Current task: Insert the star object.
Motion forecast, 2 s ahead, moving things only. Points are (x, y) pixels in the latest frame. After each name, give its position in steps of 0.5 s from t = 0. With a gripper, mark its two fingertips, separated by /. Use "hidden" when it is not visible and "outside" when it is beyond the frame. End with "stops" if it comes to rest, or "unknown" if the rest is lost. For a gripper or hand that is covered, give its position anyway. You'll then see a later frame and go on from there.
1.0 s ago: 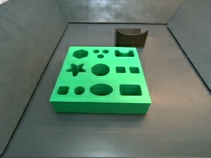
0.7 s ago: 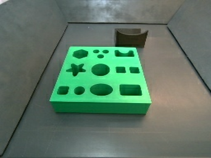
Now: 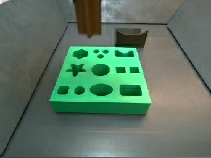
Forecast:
brown star peg: (88, 13) (81, 34) (70, 51) (75, 53) (65, 60)
green shape-hole board: (101, 79) (101, 79) (101, 79) (101, 79) (93, 78)
robot gripper: (75, 7)/(100, 5) (68, 31)/(92, 27) (57, 49)/(81, 44) (62, 51)/(85, 47) (54, 61)/(76, 57)

